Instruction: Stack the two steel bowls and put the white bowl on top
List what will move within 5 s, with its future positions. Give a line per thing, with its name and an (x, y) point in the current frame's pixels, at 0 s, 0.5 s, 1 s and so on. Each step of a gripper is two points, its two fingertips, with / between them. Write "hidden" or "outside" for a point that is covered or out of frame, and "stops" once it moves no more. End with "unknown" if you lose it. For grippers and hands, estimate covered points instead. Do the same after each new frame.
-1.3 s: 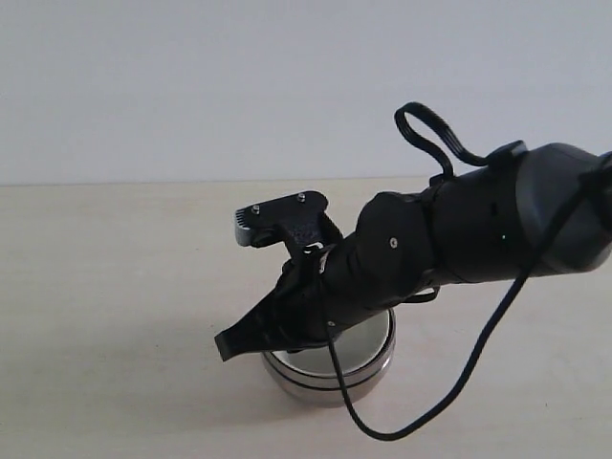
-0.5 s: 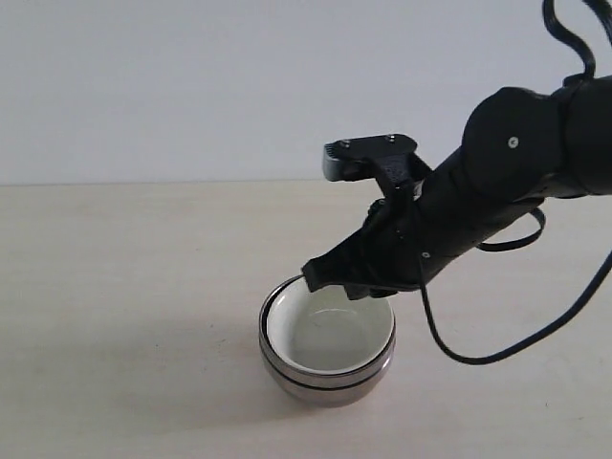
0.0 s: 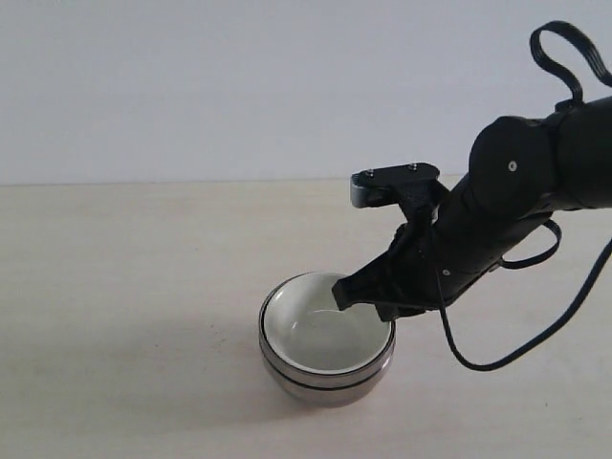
robot's right gripper: (379, 313)/(379, 313) (372, 297)/(372, 297) (380, 309)/(380, 309) (378, 305)/(378, 305) (281, 286)/(282, 286) (258, 329)/(258, 329) (276, 288)/(277, 287) (301, 295)/(301, 295) (301, 288)/(301, 288) (323, 330)/(323, 330) (327, 360)/(327, 360)

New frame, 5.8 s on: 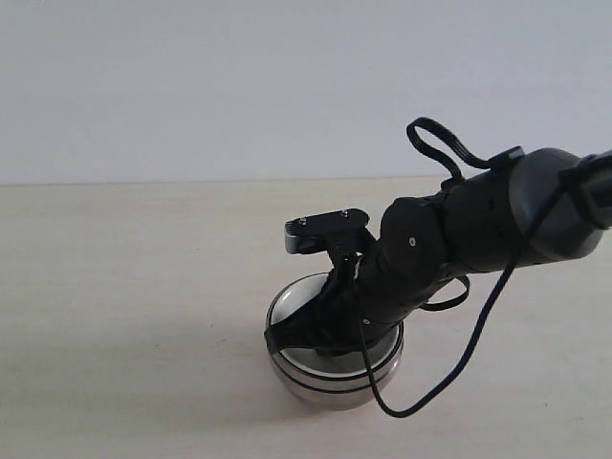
robot's right gripper: (316, 348)/(316, 348) (312, 272)/(312, 272) (358, 192)/(358, 192) (469, 171)/(469, 171) (577, 259)/(577, 259) outside outside outside outside outside outside

